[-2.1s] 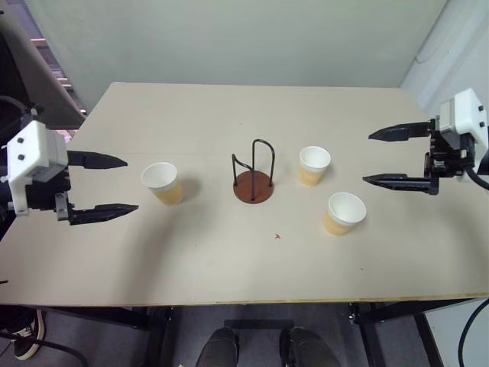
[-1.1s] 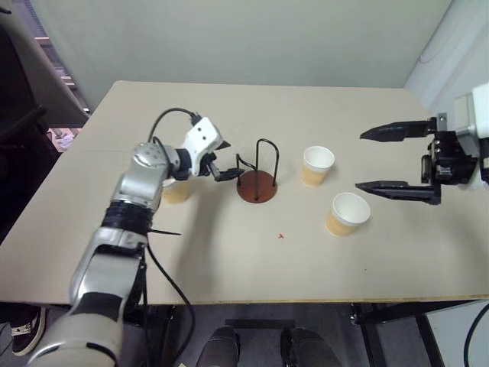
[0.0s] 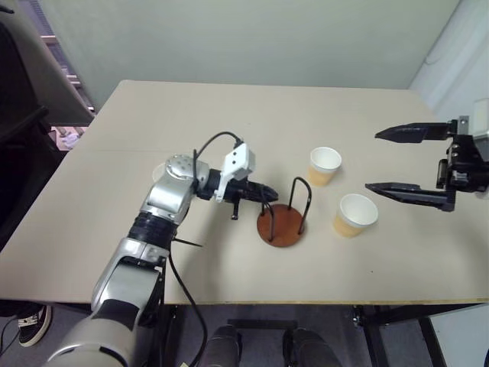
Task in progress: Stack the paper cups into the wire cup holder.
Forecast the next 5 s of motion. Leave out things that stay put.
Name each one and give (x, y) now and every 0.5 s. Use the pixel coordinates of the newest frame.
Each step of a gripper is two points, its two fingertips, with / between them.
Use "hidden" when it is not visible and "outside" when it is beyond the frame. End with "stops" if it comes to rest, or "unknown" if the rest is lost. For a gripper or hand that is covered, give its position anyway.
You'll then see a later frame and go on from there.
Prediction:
wire cup holder with wooden base: (282, 216) (282, 234) (274, 231) stops
yellow and white paper cup: (350, 214) (350, 214) (350, 214) (350, 214) (341, 207) (294, 174) (293, 200) (277, 226) stops
yellow and white paper cup: (318, 166) (318, 166) (318, 166) (318, 166) (318, 166) (318, 166) (318, 166) (318, 166) (312, 163) (309, 156) (299, 164)
left gripper: (278, 194)/(277, 199) (283, 209)/(282, 216) (267, 197)/(264, 226) (252, 178)/(248, 217) (264, 172)/(264, 208) (183, 184)/(180, 218) (189, 194)/(185, 229) (202, 149)/(210, 180) (225, 157)/(235, 183) (215, 144)/(225, 174) (202, 152)/(207, 185)
right gripper: (374, 136)/(364, 185) (374, 183)/(367, 224) (362, 198)/(358, 235) (350, 211)/(349, 236) (341, 211)/(337, 216) (309, 177)/(302, 185) (300, 202)/(294, 210) (315, 127)/(310, 160) (308, 151)/(300, 174) (304, 158)/(300, 164) (296, 160)/(294, 174)

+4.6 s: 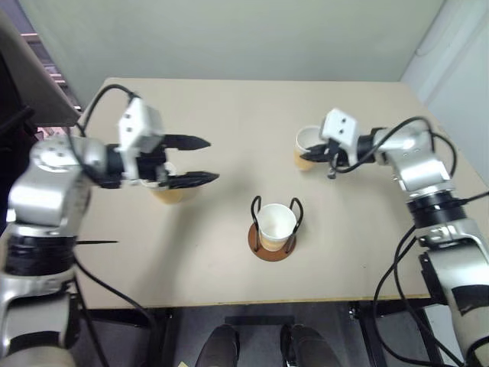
yellow and white paper cup: (309, 148) (297, 168) (284, 189) (272, 216) stops
yellow and white paper cup: (165, 183) (165, 183) (165, 183) (165, 183) (165, 183) (168, 180) (173, 174) (211, 168) (268, 174) (275, 196) (276, 207)
left gripper: (212, 144)/(220, 175) (200, 154)/(204, 187) (188, 165)/(188, 199) (178, 174)/(175, 209) (158, 175)/(162, 204) (158, 175)/(164, 196) (171, 175)/(176, 187) (209, 172)/(213, 182) (259, 180)/(263, 192) (259, 198)/(260, 211) (214, 184)/(212, 210)
right gripper: (305, 149)/(300, 156) (294, 163)/(292, 179) (283, 177)/(285, 201) (274, 183)/(280, 224) (305, 152)/(300, 189) (320, 139)/(312, 176) (323, 138)/(316, 178) (330, 150)/(328, 197) (339, 169)/(341, 224) (348, 167)/(346, 220) (368, 169)/(365, 214)

